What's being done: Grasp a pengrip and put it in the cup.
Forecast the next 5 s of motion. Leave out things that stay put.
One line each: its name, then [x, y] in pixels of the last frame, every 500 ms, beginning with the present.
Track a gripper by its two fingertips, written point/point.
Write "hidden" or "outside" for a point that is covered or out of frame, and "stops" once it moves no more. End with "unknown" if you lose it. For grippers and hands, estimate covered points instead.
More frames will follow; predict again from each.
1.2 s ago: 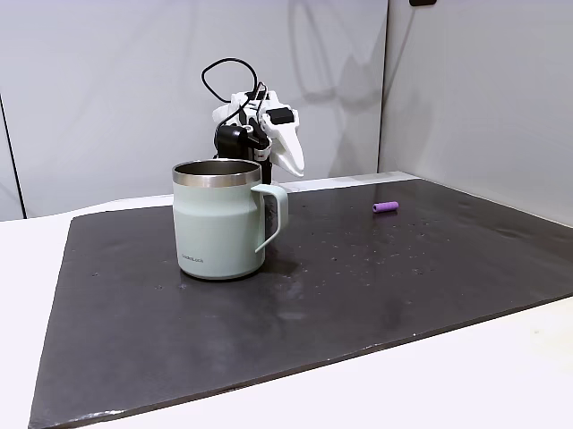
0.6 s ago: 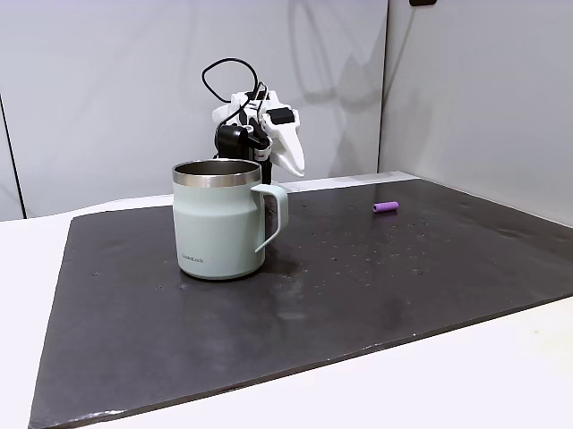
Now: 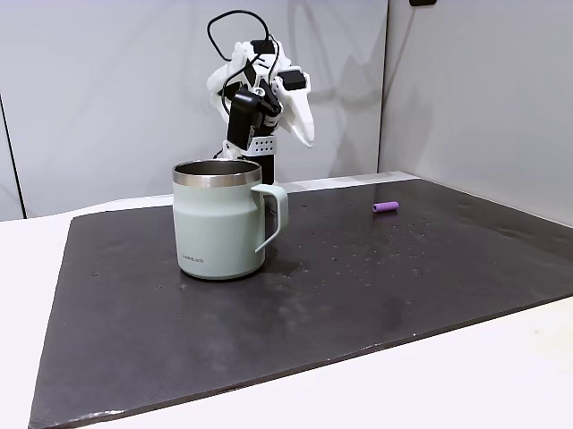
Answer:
purple pen grip: [385, 206] [385, 206] [386, 206] [386, 206] [386, 207] [385, 205] [377, 185] [349, 136] hidden hidden hidden
white robot gripper: [312, 142]/[310, 147] [346, 138]/[336, 144] [366, 164]/[351, 165] [385, 191]/[367, 186] [399, 211]/[379, 203] [392, 207]/[379, 200] [384, 186]/[375, 180] [354, 135]/[347, 131] [310, 105]/[309, 111] [257, 90]/[264, 111] [204, 75]/[218, 112]

